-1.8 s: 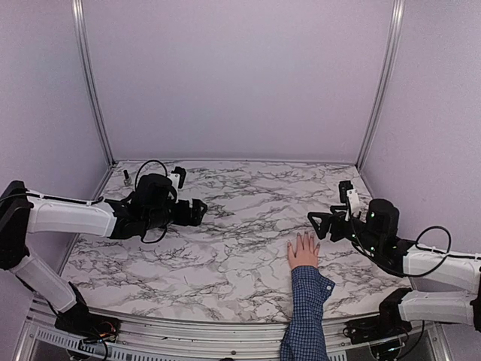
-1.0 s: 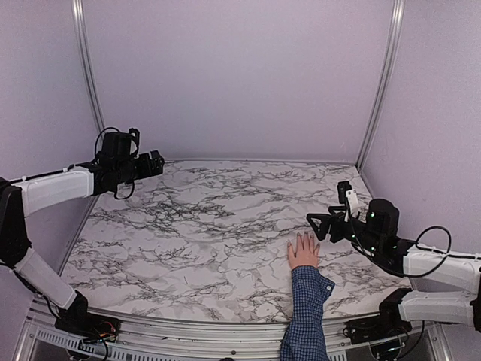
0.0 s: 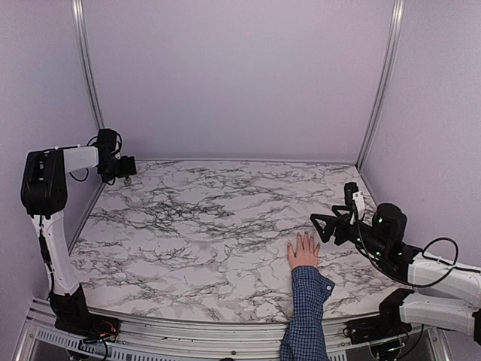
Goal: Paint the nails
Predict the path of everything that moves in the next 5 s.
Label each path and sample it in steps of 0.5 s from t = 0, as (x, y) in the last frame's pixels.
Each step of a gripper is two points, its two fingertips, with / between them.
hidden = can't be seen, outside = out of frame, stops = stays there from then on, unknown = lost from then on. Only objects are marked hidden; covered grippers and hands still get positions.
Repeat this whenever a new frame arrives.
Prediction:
robot's left gripper: (113, 176)/(134, 170) (119, 186)/(135, 183) (122, 182)/(136, 179) (126, 182)/(135, 181) (129, 181)/(133, 180) (138, 180)/(142, 180) (180, 183)/(183, 185) (227, 232)/(230, 235) (248, 267)/(250, 272) (256, 281)/(258, 286) (256, 279)/(259, 292)
robot's right gripper: (311, 217)/(332, 208) (311, 218)/(332, 210) (309, 220)/(330, 213) (308, 222)/(329, 215) (305, 221)/(326, 213) (309, 214)/(331, 205) (319, 205)/(341, 197) (320, 210)/(341, 204) (328, 213)/(349, 206) (327, 215)/(348, 208) (322, 220)/(342, 211)

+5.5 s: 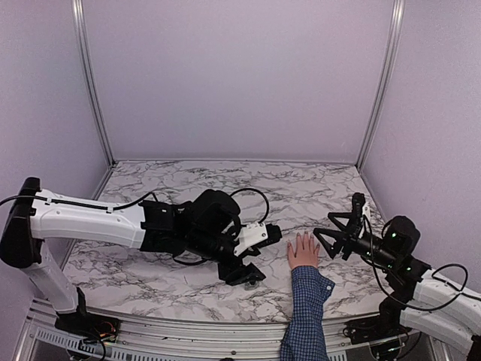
nail polish bottle with black cap: (252, 283) (252, 283) (252, 283) (252, 283) (252, 283) (252, 283) (252, 283) (250, 281) (247, 258) (245, 248) (245, 249)
robot's left gripper: (257, 254)/(262, 277) (231, 246)/(240, 268) (226, 243)/(236, 265) (224, 241)/(236, 262) (222, 247)/(232, 265) (235, 270)/(238, 288) (253, 277)/(254, 291) (253, 283)/(253, 286) (248, 251)/(249, 255) (242, 244)/(244, 248) (241, 243)/(243, 246)
robot's right gripper: (314, 231)/(328, 216) (287, 270)/(293, 250) (267, 279)/(269, 258) (258, 290)/(258, 270) (255, 301)/(254, 285) (255, 297)/(254, 281) (258, 297)/(258, 280) (259, 297)/(260, 279) (258, 283)/(259, 261) (248, 263)/(249, 239) (241, 267)/(241, 249)

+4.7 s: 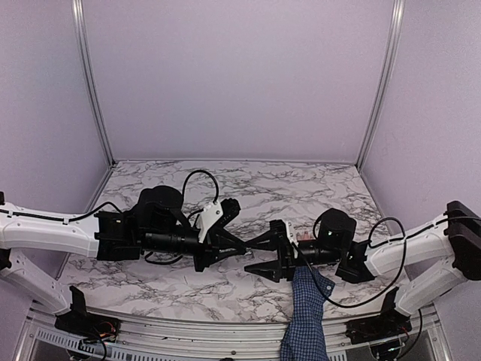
nail polish bottle with black cap: (245, 249) (244, 249) (243, 251) (243, 250) (240, 259) (238, 270) (238, 277) (240, 264) (241, 248) (242, 255) (243, 261)
robot's left gripper: (242, 245)/(243, 248) (241, 243)/(243, 246) (241, 245)/(242, 248) (241, 244)/(242, 247) (229, 227)/(231, 254) (233, 251)/(229, 271) (234, 268)/(232, 276) (235, 265)/(234, 269) (235, 239)/(236, 242) (227, 227)/(233, 249) (235, 245)/(232, 268)
robot's right gripper: (245, 268)/(245, 246) (240, 264)/(240, 250) (239, 261)/(239, 253) (239, 261)/(239, 255) (236, 268)/(235, 263) (237, 284)/(234, 279) (238, 289)/(235, 284) (237, 282)/(235, 277) (240, 252)/(240, 247) (235, 251)/(236, 246) (240, 272)/(237, 266)

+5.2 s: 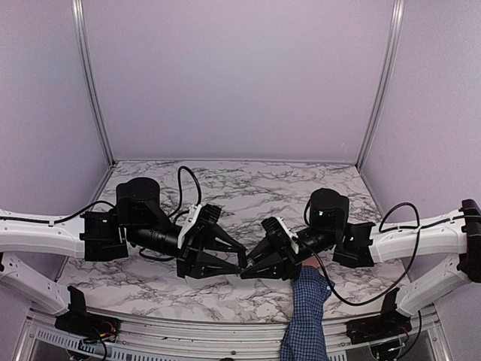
nail polish bottle with black cap: (243, 264) (242, 266) (242, 257) (244, 230) (246, 212) (244, 210) hidden (239, 200) (236, 209) (234, 235) (234, 262)
robot's left gripper: (244, 251)/(240, 271) (248, 263)/(246, 269) (247, 249)/(246, 254) (248, 219)/(249, 223) (247, 201)/(250, 204) (240, 198)/(244, 200) (236, 195)/(240, 195) (226, 189)/(240, 194) (210, 181)/(232, 196) (213, 206)/(214, 243) (230, 239)/(222, 269)
robot's right gripper: (241, 275)/(238, 270) (240, 281)/(237, 276) (237, 269)/(234, 263) (237, 238)/(237, 233) (241, 220)/(243, 216) (237, 214)/(240, 211) (236, 210)/(239, 207) (235, 208)/(239, 205) (236, 209)/(239, 206) (230, 258)/(229, 252) (233, 274)/(230, 269)

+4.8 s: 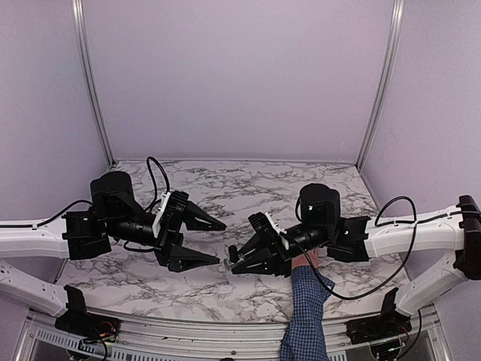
nail polish bottle with black cap: (234, 258) (235, 267) (236, 268) (236, 257) (234, 232) (232, 213) (230, 209) (228, 207) (227, 211) (226, 244) (225, 267)
robot's left gripper: (224, 227)/(218, 260) (237, 250)/(230, 272) (240, 262)/(238, 267) (241, 252)/(240, 257) (236, 220)/(238, 225) (232, 203)/(235, 206) (229, 200)/(233, 201) (217, 196)/(236, 203) (195, 183)/(225, 200) (208, 204)/(218, 244) (229, 250)/(223, 278)
robot's right gripper: (232, 271)/(230, 265) (234, 279)/(231, 274) (233, 282)/(230, 276) (231, 273)/(228, 267) (227, 241)/(227, 236) (227, 224)/(229, 219) (228, 219)/(230, 215) (227, 216)/(230, 212) (224, 220)/(226, 216) (223, 256)/(222, 251) (225, 280)/(221, 275)

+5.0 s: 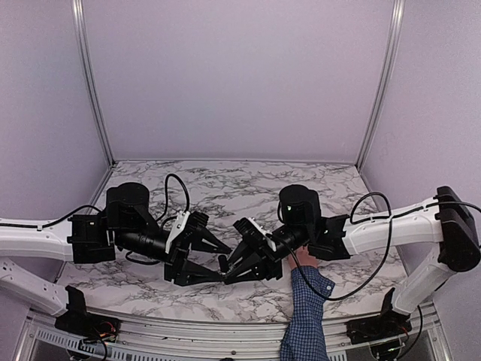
nail polish bottle with black cap: (225, 269) (226, 273) (227, 263) (227, 239) (232, 215) (237, 208) (235, 206) (234, 206) (233, 220) (232, 252) (232, 269)
robot's left gripper: (230, 252)/(224, 279) (231, 267)/(229, 273) (231, 260)/(230, 265) (230, 235)/(231, 240) (232, 208)/(235, 211) (235, 197)/(239, 199) (234, 197)/(238, 199) (221, 186)/(240, 194) (204, 178)/(221, 200) (214, 222)/(209, 256) (232, 247)/(222, 274)
robot's right gripper: (224, 281)/(221, 276) (225, 285)/(221, 280) (224, 277)/(221, 272) (223, 252)/(222, 246) (226, 225)/(228, 220) (232, 214)/(235, 210) (232, 214)/(235, 211) (231, 212)/(235, 209) (229, 227)/(230, 222) (234, 269)/(231, 263) (232, 285)/(228, 280)

